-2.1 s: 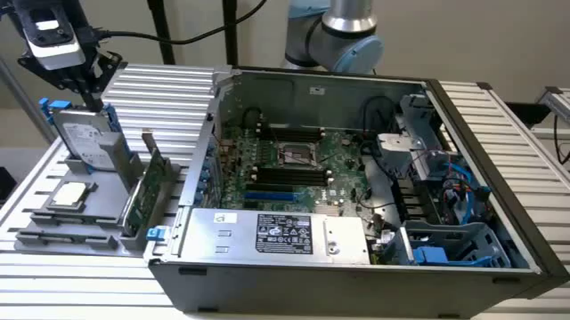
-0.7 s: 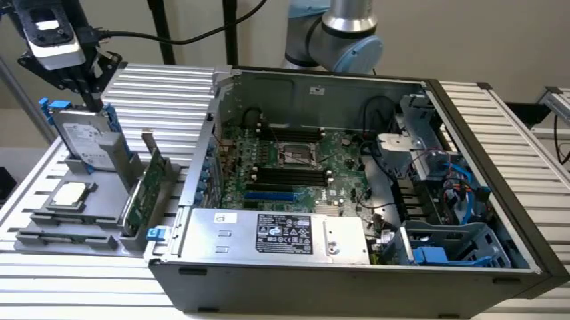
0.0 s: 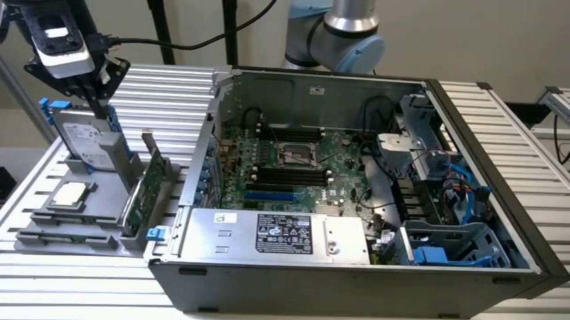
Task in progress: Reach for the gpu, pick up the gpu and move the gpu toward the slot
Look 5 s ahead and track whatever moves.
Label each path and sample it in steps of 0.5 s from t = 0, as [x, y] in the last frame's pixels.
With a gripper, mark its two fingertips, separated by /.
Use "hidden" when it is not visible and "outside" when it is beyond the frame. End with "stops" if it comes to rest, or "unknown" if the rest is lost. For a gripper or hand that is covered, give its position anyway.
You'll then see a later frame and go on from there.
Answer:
gripper: [100, 117]/[105, 116] [104, 125]/[110, 124] [109, 133]/[115, 131] [113, 140]/[119, 139] [114, 142]/[120, 140] [114, 143]/[121, 141] [115, 144]/[121, 142] [114, 145]/[123, 143] [106, 145]/[130, 142] [104, 146]/[133, 144] [104, 148]/[134, 147]

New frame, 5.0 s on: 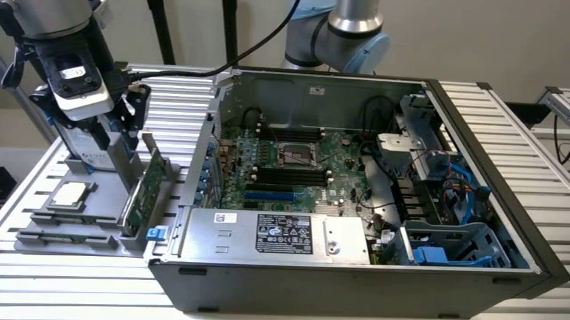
gripper: [104, 148]/[134, 147] [106, 153]/[135, 151] [108, 157]/[136, 156] [110, 162]/[138, 160] [112, 166]/[140, 164] [114, 170]/[142, 168] [115, 174]/[144, 173] [117, 178]/[146, 177] [119, 182]/[147, 180] [121, 186]/[148, 184] [123, 189]/[149, 187]

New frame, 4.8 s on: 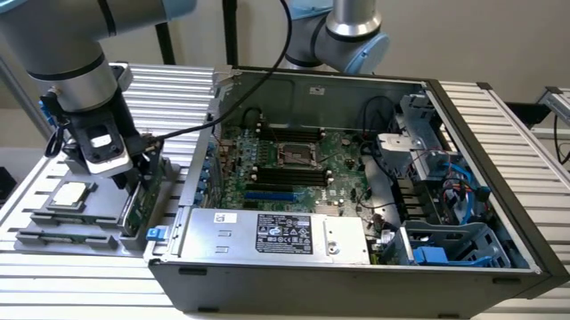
gripper: [122, 188]/[149, 186] [124, 190]/[150, 188] [126, 192]/[152, 190] [126, 192]/[152, 190] [127, 192]/[152, 190] [130, 193]/[150, 191] stops

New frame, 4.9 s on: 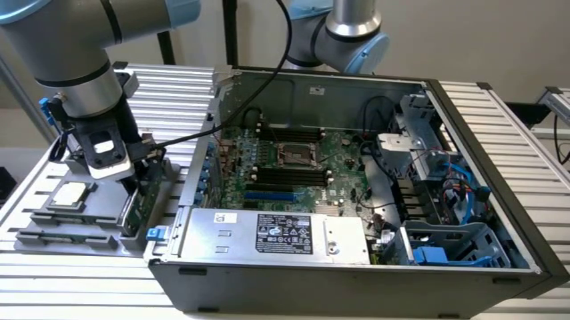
green graphics card: [144, 190] [144, 190] [144, 189] [144, 188] [144, 187] [143, 187] [141, 185] [138, 180] [136, 176] [133, 172] [132, 163]
gripper: [134, 193]/[144, 192] [134, 193]/[144, 192] [134, 192]/[144, 191] [134, 191]/[144, 191] [133, 190]/[144, 189] [133, 190]/[144, 189] [132, 186]/[142, 185] [130, 179]/[140, 179] [128, 173]/[138, 173] [126, 167]/[136, 167] [126, 158]/[136, 158]

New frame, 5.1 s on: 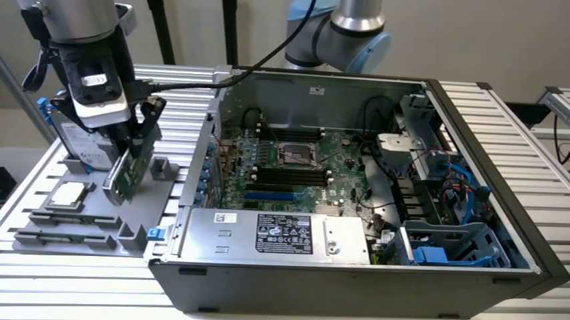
green graphics card: [132, 161] [135, 153] [141, 143] [148, 132] [163, 126] [178, 120] [193, 114] [211, 112] [230, 111] [248, 110] [267, 109]
gripper: [126, 156]/[136, 156] [128, 144]/[139, 145] [133, 132]/[145, 133] [140, 118]/[153, 120] [156, 112]/[170, 113] [172, 105]/[187, 107] [188, 99]/[204, 100] [205, 96]/[221, 98] [224, 96]/[240, 98] [243, 97]/[259, 98] [262, 97]/[277, 98]

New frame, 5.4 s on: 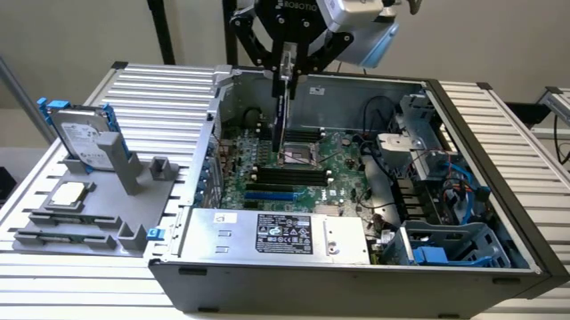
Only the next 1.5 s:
green graphics card: [282, 108] [293, 110] [304, 112] [315, 114]
gripper: [277, 97]/[292, 99] [287, 99]/[302, 101] [297, 101]/[312, 103] [308, 103]/[322, 105]

